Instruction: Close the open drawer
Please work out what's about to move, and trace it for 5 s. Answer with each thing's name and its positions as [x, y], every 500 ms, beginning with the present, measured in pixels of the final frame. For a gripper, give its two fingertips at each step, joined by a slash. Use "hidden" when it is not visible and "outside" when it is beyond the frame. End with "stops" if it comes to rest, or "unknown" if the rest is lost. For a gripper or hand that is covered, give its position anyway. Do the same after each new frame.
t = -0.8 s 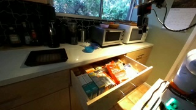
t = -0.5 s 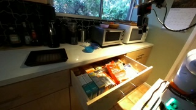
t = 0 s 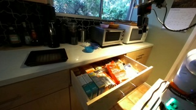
gripper: [145, 33]/[141, 34] [145, 33]/[141, 34] [144, 33]/[141, 34] [138, 40]/[134, 41] [138, 56]/[134, 59] [139, 68]/[135, 72] [136, 73]/[132, 77] [140, 75]/[136, 80] [142, 82]/[138, 85] [135, 83]/[135, 83] [131, 82]/[131, 82]

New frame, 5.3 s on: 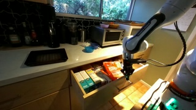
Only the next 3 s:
wooden drawer with metal handle: [108, 80] [103, 76] [101, 73] [99, 71] stops
gripper: [127, 80]/[127, 80] [120, 73]/[120, 73] [115, 67]/[115, 67] [109, 64]/[109, 64] [106, 63]/[106, 63] [113, 68]/[113, 68] [124, 63]/[120, 64]

